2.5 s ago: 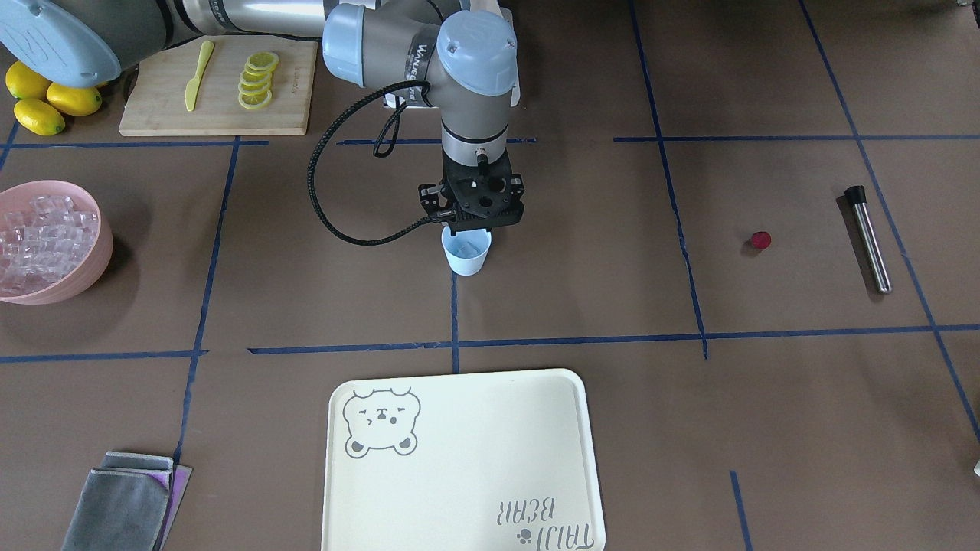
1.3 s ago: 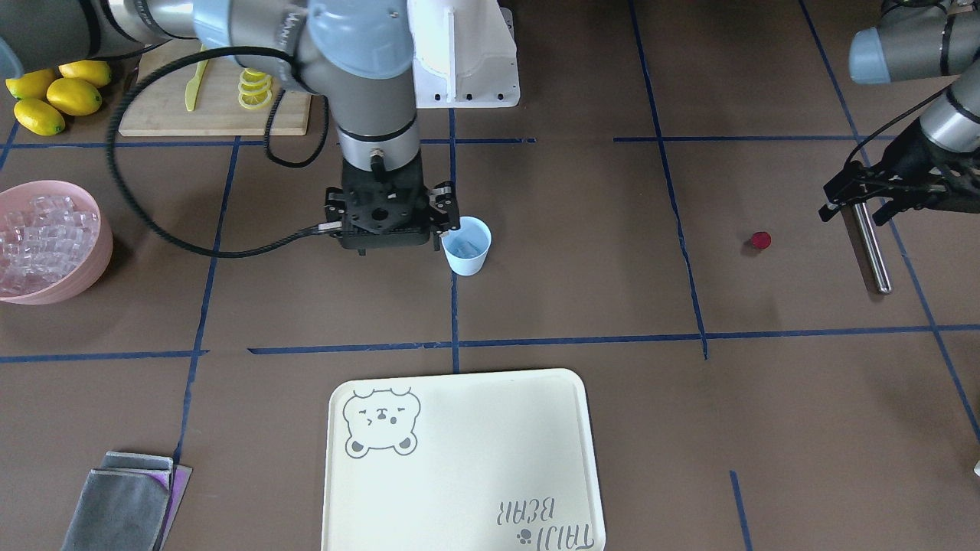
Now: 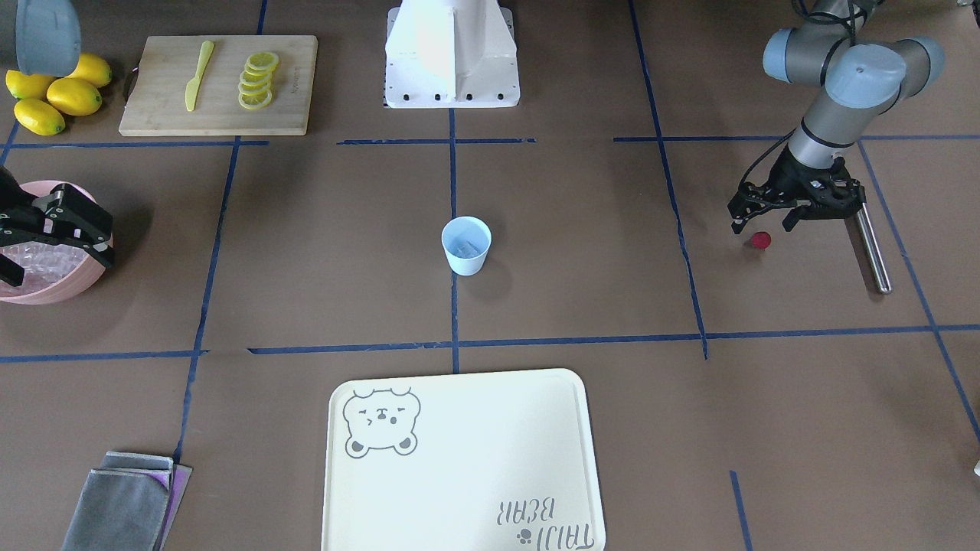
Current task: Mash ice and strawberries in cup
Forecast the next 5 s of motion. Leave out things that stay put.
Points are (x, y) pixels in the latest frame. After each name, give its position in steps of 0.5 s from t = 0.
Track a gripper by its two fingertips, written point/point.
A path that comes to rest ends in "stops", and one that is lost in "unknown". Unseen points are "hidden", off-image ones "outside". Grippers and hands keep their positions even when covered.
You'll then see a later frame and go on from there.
red strawberry: (759, 240) (759, 240) (759, 240) (758, 238) (751, 227) (743, 216) (654, 225) (561, 234) (480, 242) (475, 241) (468, 242)
robot's left gripper: (782, 229)/(735, 231) (783, 234)/(736, 237) (781, 237)/(734, 240) (777, 240)/(737, 243) (764, 242)/(748, 243) (750, 221)/(733, 223) (657, 214)/(639, 217) (553, 229)/(534, 232) (486, 243)/(467, 246) stops
robot's right gripper: (111, 263)/(27, 281) (105, 262)/(21, 280) (104, 263)/(20, 281) (104, 263)/(20, 281) (99, 261)/(15, 279) (3, 259)/outside outside outside outside outside outside

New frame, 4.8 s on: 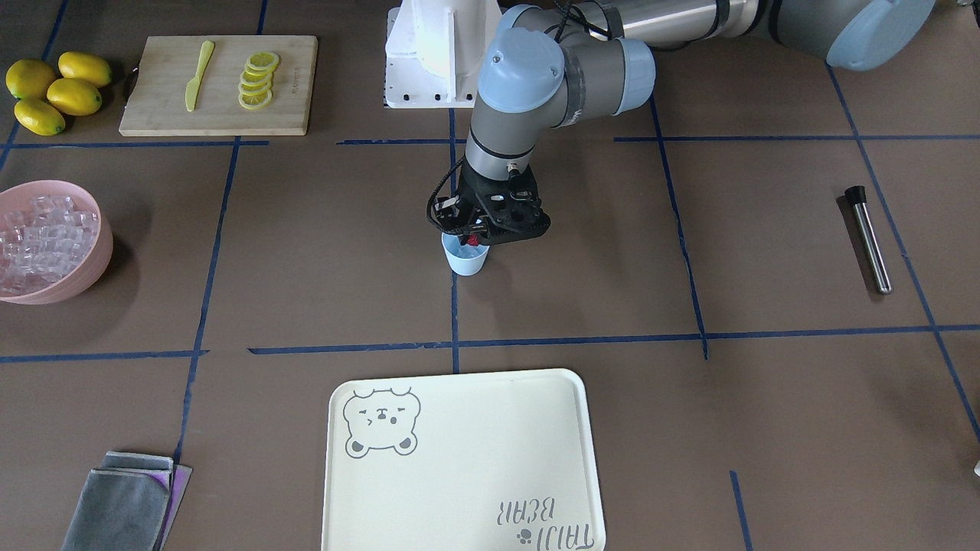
robot's left gripper: (481, 239)/(462, 242) (494, 234)/(452, 241) (510, 230)/(455, 238) (608, 219)/(551, 222) (764, 207)/(704, 207) (900, 209)/(838, 209) (941, 247)/(883, 244) (944, 267)/(893, 266) (933, 271)/(889, 274) (912, 267)/(867, 269) (900, 264)/(855, 264)

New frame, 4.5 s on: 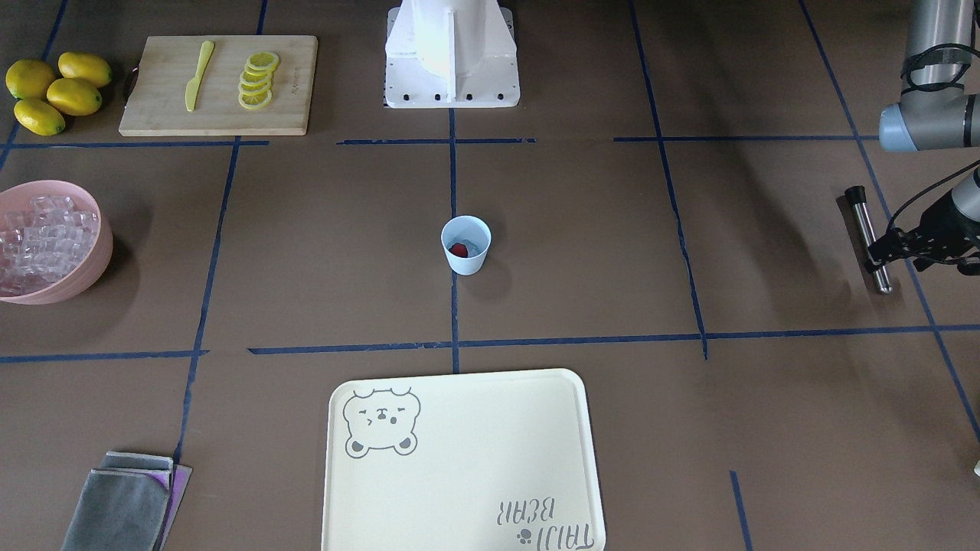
steel muddler with black tip: (870, 239) (870, 239) (870, 239) (865, 234) (854, 225) (844, 215) (792, 202) (675, 181) (570, 162) (539, 151) (509, 139)
robot's left gripper: (912, 268)/(867, 270) (901, 264)/(855, 264) (893, 265)/(856, 265) (880, 266)/(865, 266) (867, 242)/(852, 241) (870, 241)/(850, 236) (820, 231)/(798, 221) (651, 196)/(632, 180) (567, 184)/(549, 166) (529, 159)/(511, 140) (515, 135)/(495, 119)

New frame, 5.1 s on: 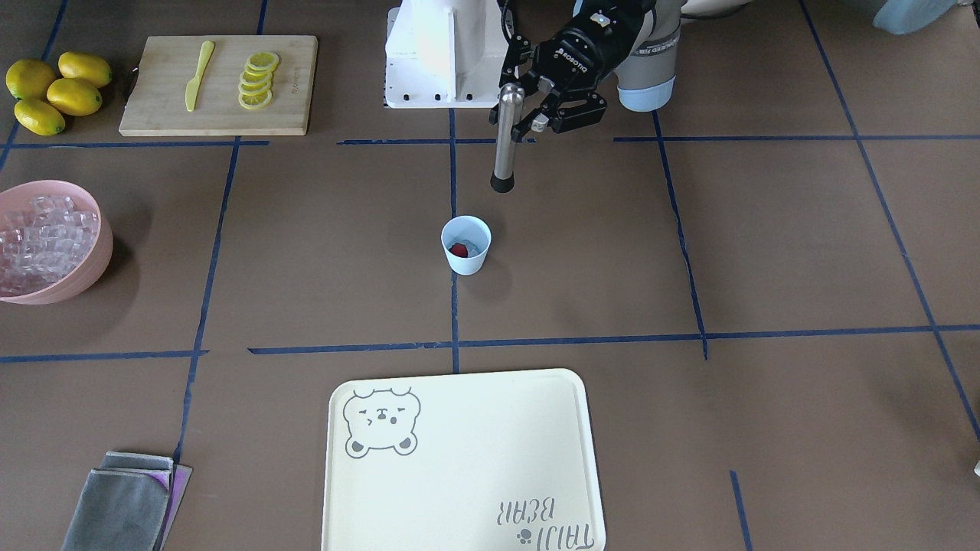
steel muddler with black tip: (505, 138) (490, 163) (474, 187) (465, 202) (464, 206) stops
robot's left gripper: (514, 138)/(494, 122) (490, 179)/(471, 166) (478, 197)/(461, 183) (468, 204)/(451, 191) (469, 210)/(453, 197) (466, 207)/(449, 194) stops

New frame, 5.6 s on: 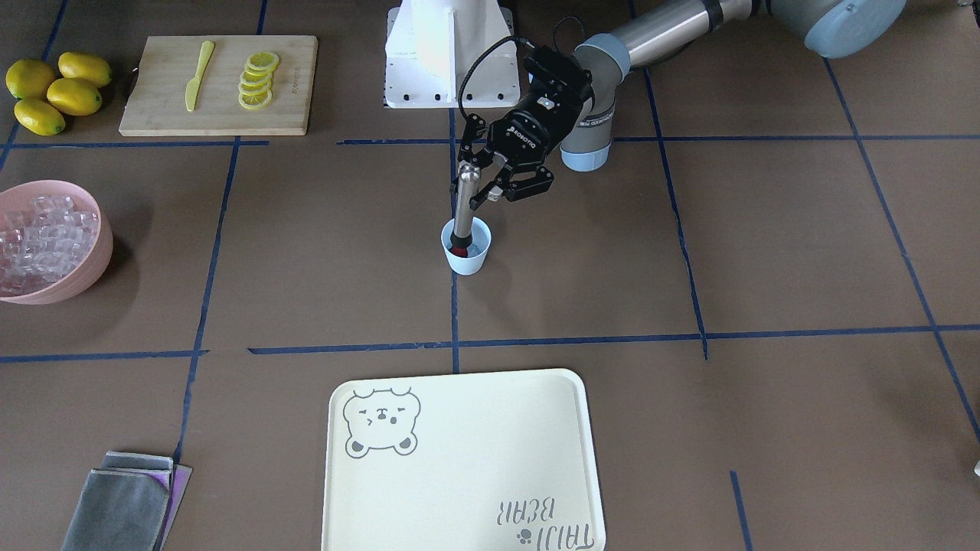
steel muddler with black tip: (464, 208) (457, 148) (475, 146) (510, 184) (570, 206) (646, 221) (712, 221) (766, 207) (825, 220) (866, 227) (883, 231)
robot's left gripper: (470, 208)/(452, 194) (467, 153)/(446, 136) (474, 129)/(451, 110) (514, 196)/(493, 181) (582, 243)/(563, 231) (669, 269)/(652, 263) (734, 252)/(719, 250) (774, 234)/(761, 234) (828, 247)/(813, 246) (883, 257)/(867, 256) (898, 260)/(883, 260)

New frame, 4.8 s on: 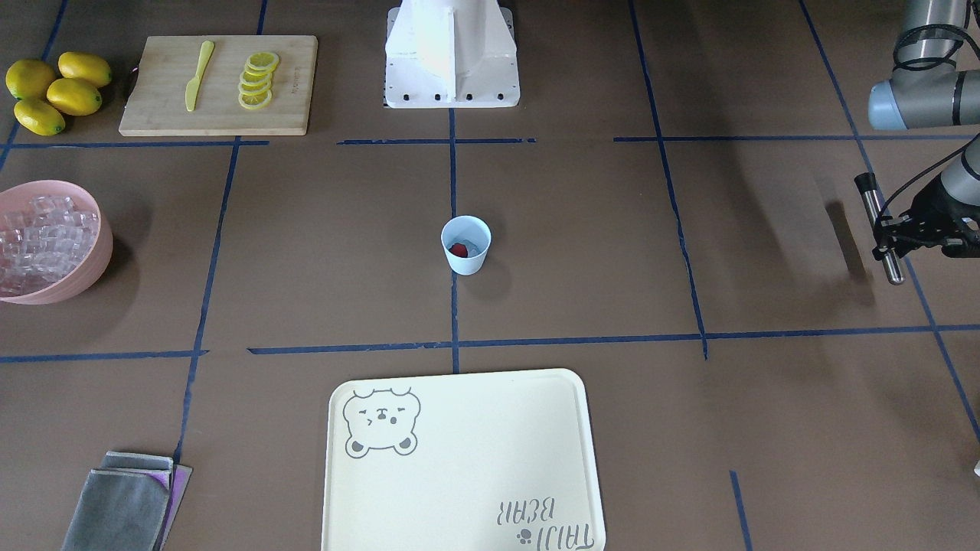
steel muddler with black tip: (880, 228) (886, 234) (887, 241) (879, 248) stops
robot's left gripper: (890, 257)/(875, 257) (902, 263)/(886, 264) (908, 265)/(882, 266) (925, 261)/(873, 263) (962, 250)/(906, 250) outside outside stops

